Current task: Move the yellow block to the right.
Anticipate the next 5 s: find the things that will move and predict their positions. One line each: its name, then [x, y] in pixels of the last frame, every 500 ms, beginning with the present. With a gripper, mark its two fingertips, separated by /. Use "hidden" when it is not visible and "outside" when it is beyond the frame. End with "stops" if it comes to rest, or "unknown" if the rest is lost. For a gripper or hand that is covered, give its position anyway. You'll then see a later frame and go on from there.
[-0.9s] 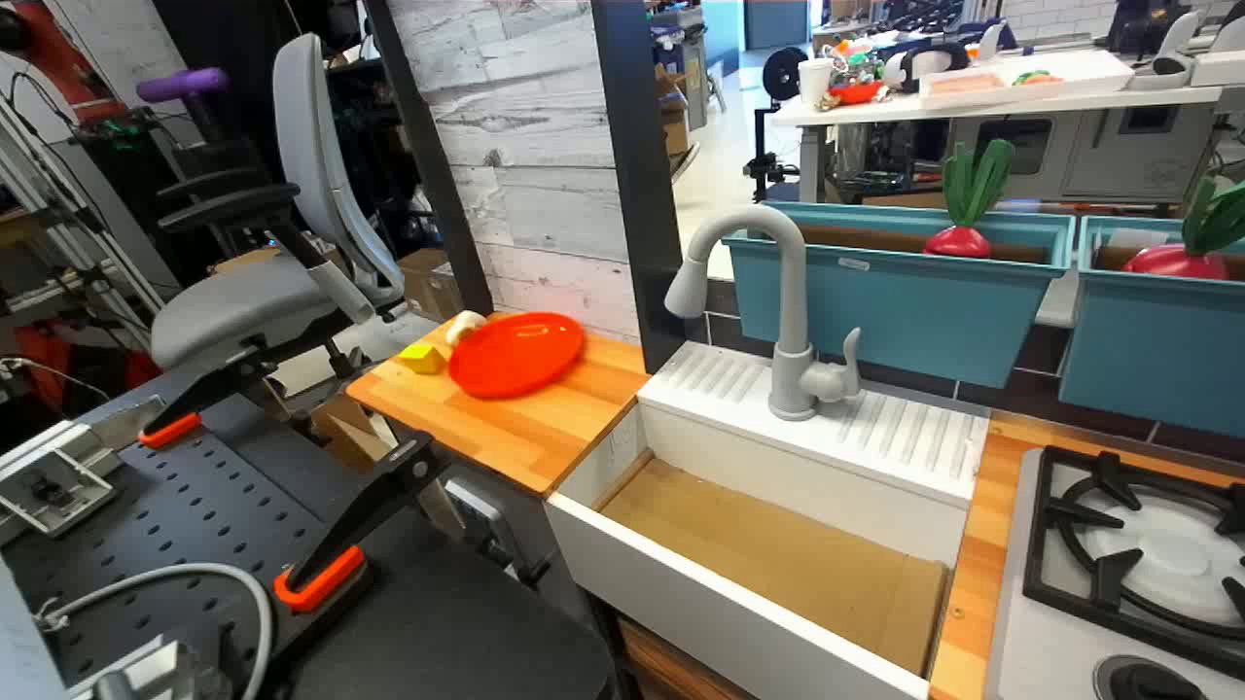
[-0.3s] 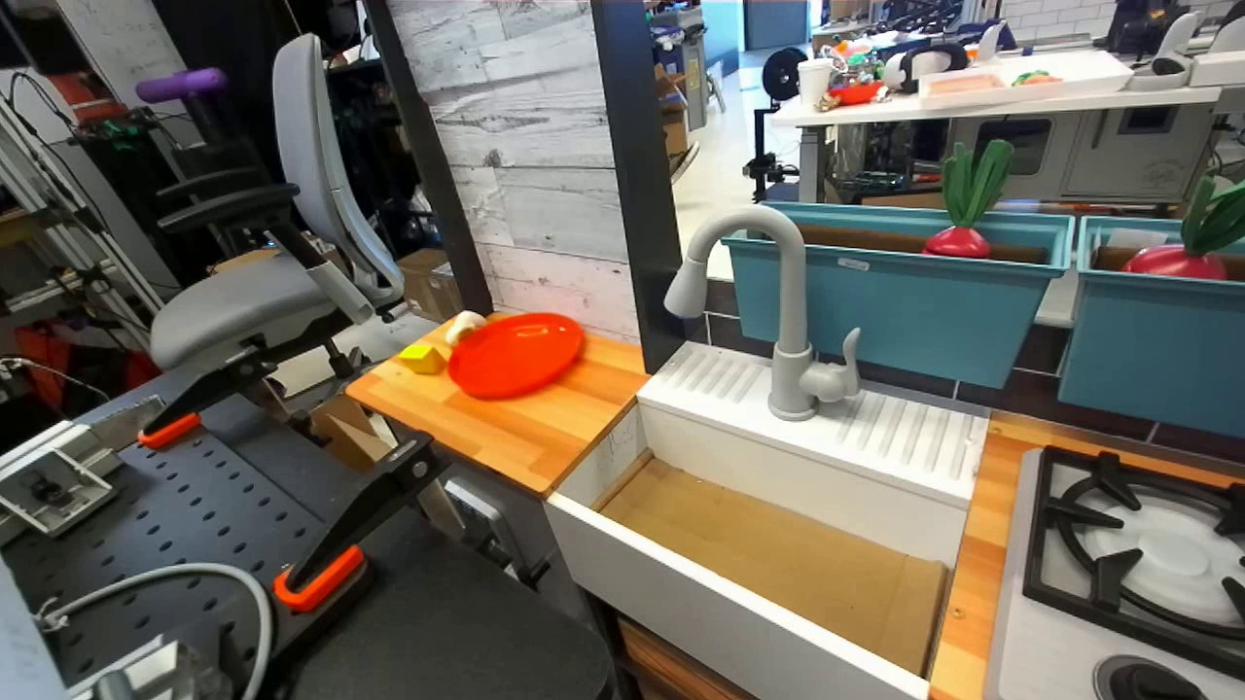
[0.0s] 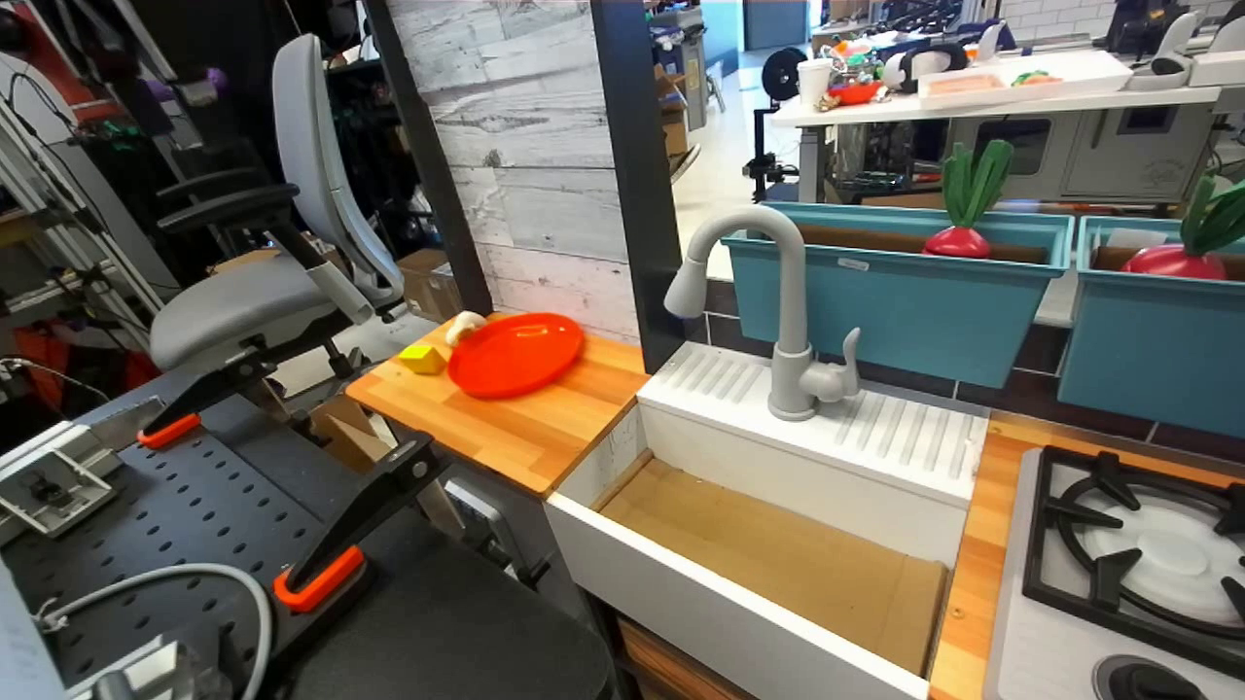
yellow block: [422, 360] [422, 360] [422, 360] [422, 360] [422, 360] [422, 360] [422, 360] [422, 355] [407, 338] [439, 339] [506, 352]
gripper: [221, 138]/[166, 133] [345, 225]/[294, 212] [414, 316]/[370, 298] [425, 331]/[383, 313] [419, 344]/[376, 328] [425, 356]/[384, 343] [436, 372]/[407, 364] [436, 370]/[415, 365] [411, 357]/[390, 351] [415, 333]/[395, 325] [491, 364]/[472, 348]

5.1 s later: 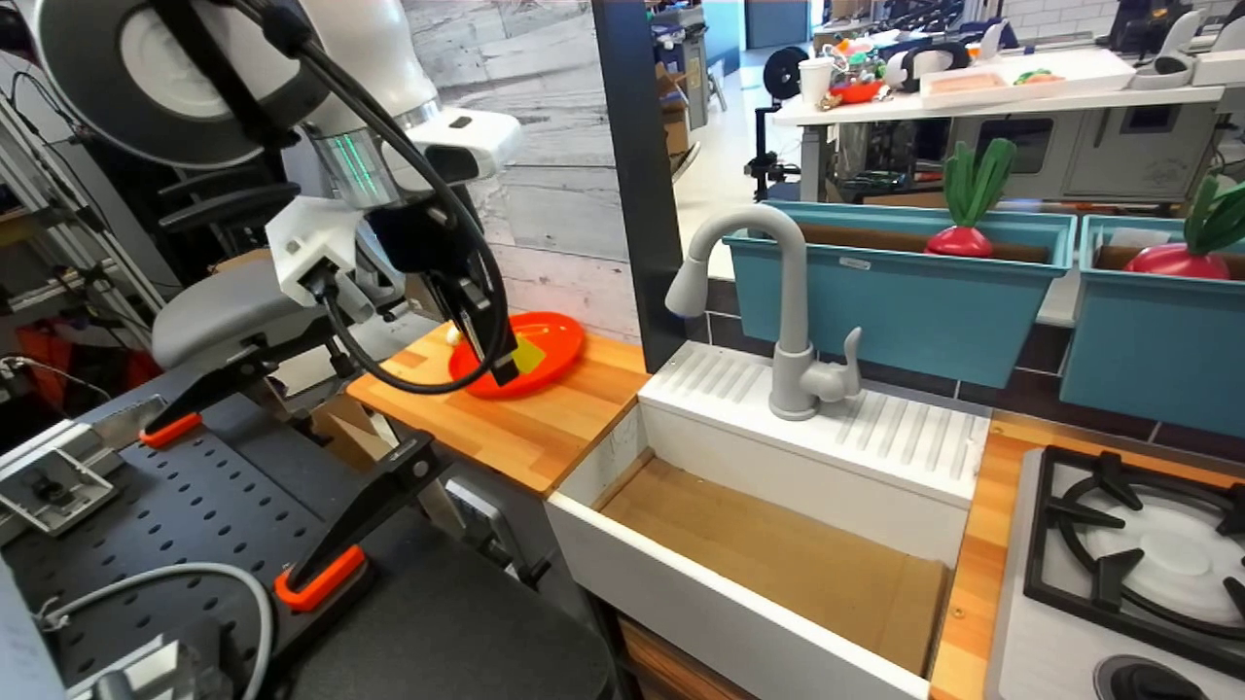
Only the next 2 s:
yellow block: [523, 356] [550, 390] [563, 405] [572, 398] [577, 397]
gripper: [507, 379]/[488, 359] [540, 410]/[521, 388] [558, 426]/[539, 405] [571, 427]/[543, 395] [548, 408]/[512, 369]

